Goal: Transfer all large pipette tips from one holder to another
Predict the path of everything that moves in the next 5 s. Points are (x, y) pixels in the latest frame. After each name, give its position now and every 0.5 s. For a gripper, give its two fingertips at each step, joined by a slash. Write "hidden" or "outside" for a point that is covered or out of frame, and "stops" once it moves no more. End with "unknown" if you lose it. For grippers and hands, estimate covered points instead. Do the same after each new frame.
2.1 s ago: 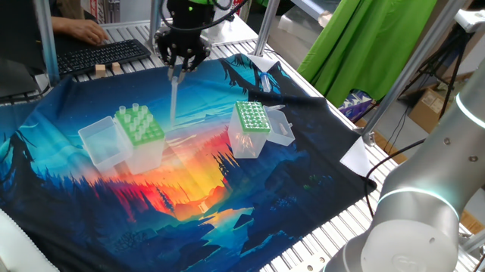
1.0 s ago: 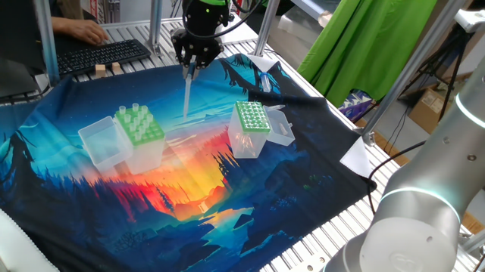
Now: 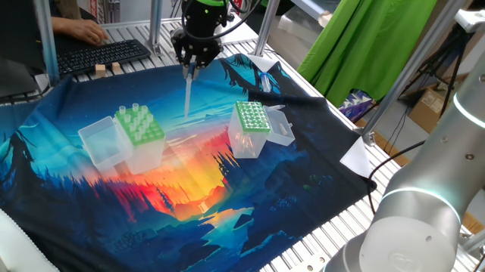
large clear pipette tip: (188, 97) (189, 97) (190, 97) (192, 95) (222, 93) (237, 91) (248, 90) (255, 90) stops
gripper: (187, 77)/(190, 77) (187, 77)/(190, 77) (187, 77)/(191, 77) (194, 75)/(198, 75) (222, 73)/(225, 73) (239, 72)/(242, 72) (250, 71)/(253, 71) (256, 72)/(259, 72) stops

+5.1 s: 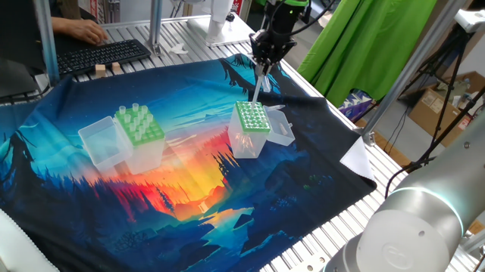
large clear pipette tip: (257, 91) (260, 92) (263, 93) (263, 95) (264, 97) (263, 98) (261, 99) (260, 101) (259, 103) (260, 104) (259, 108)
gripper: (258, 74)/(261, 74) (259, 75)/(262, 75) (266, 76)/(269, 76) (267, 79)/(270, 79) (266, 81)/(268, 81) (264, 83)/(267, 83) (263, 82)/(266, 82) (262, 84)/(265, 84) stops

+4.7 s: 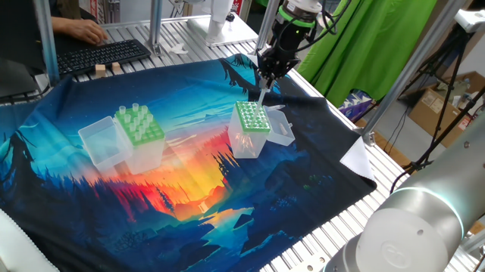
large clear pipette tip: (260, 104) (258, 111) (255, 118) (252, 125) stops
gripper: (262, 87)/(265, 87) (262, 87)/(265, 87) (261, 87)/(267, 87) (260, 87)/(260, 87) (255, 91)/(255, 91) (255, 92)/(255, 92) (255, 92)/(255, 92) (255, 92)/(255, 92) (247, 92)/(247, 92) (221, 88)/(221, 88) (211, 84)/(211, 84)

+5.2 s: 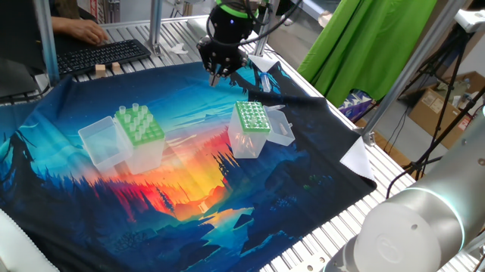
gripper: (212, 85)/(212, 85) (212, 84)/(212, 84) (212, 84)/(212, 84) (211, 85)/(211, 85) (190, 84)/(190, 84) (167, 88)/(167, 88) (159, 91)/(159, 91) stops

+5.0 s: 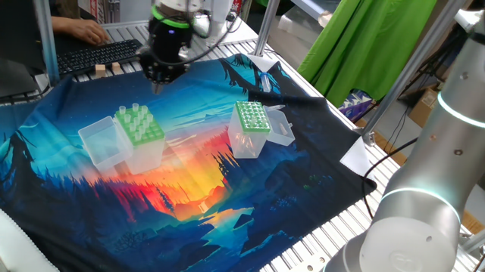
gripper: (152, 92)/(152, 92) (141, 93)/(141, 93) (131, 96)/(131, 96) (128, 99)/(130, 99) (122, 100)/(130, 102) (118, 97)/(125, 99) stops

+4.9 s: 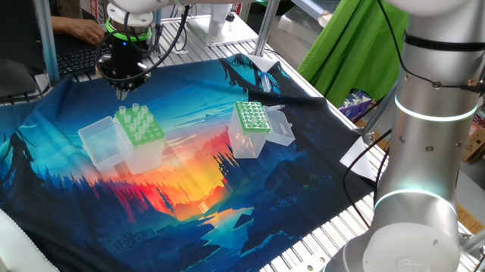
gripper: (121, 97)/(124, 98) (122, 97)/(122, 97) (122, 97)/(122, 97) (121, 98)/(122, 98) (114, 99)/(122, 101) (114, 103)/(126, 104) (114, 107)/(129, 108) (119, 110)/(126, 110) stops

